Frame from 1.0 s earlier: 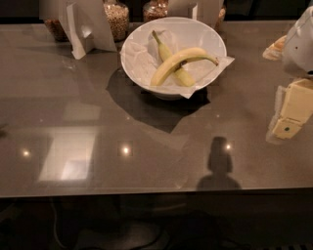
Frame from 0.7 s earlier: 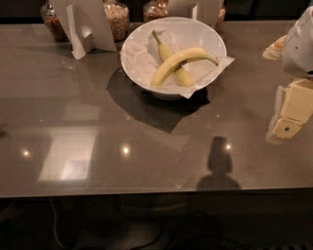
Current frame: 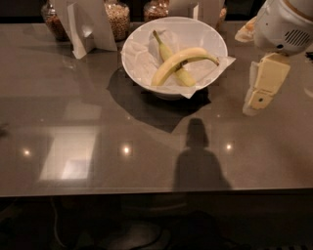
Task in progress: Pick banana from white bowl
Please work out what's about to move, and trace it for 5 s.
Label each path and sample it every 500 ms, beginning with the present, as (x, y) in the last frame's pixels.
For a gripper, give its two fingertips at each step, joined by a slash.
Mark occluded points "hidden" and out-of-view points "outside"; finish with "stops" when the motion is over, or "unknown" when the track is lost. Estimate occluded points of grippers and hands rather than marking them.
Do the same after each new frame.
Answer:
robot gripper: (249, 112)/(238, 38) (228, 91)/(214, 24) (209, 80)/(195, 18) (205, 76)/(193, 19) (202, 71)/(191, 20) (190, 59)/(184, 34) (184, 61)/(179, 41) (180, 67)/(175, 43) (178, 70)/(173, 46) (177, 70)/(172, 48) (176, 69)/(172, 51)

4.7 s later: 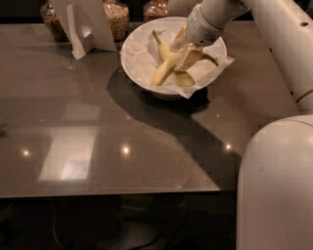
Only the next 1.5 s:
robot gripper: (177, 70)/(172, 49) (176, 68)/(172, 52) (175, 68)/(171, 54) (177, 61)/(172, 47)

